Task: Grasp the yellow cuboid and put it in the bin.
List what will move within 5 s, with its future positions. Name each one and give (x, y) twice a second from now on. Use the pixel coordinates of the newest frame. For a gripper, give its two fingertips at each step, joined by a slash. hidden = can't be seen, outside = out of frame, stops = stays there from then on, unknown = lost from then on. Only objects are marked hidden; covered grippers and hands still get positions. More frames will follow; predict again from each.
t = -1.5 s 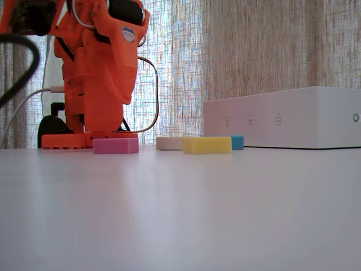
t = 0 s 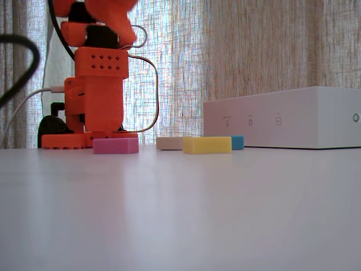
yellow cuboid: (207, 145) (207, 145) (207, 145) (207, 145) (207, 145) (207, 145) (207, 145) (206, 145) (203, 145) (224, 87) (279, 1)
orange robot gripper: (131, 43)/(130, 8) (143, 57)/(173, 17) (155, 71)/(215, 26) (163, 106)/(228, 71) (171, 135)/(235, 115) (180, 148)/(242, 138) (184, 151)/(244, 146) (186, 151)/(234, 148) (193, 150)/(221, 150) (218, 94)/(233, 92) (272, 8)/(285, 2)

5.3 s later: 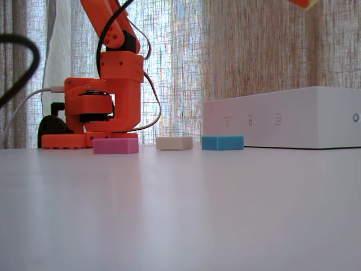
yellow cuboid: (310, 1) (276, 79) hidden hidden hidden hidden hidden hidden hidden hidden hidden
orange robot gripper: (306, 7)/(318, 0) (263, 83)/(284, 79) (306, 55)/(314, 32) outside (159, 70)/(183, 29) (153, 92)/(164, 75) (149, 108)/(152, 106) stops

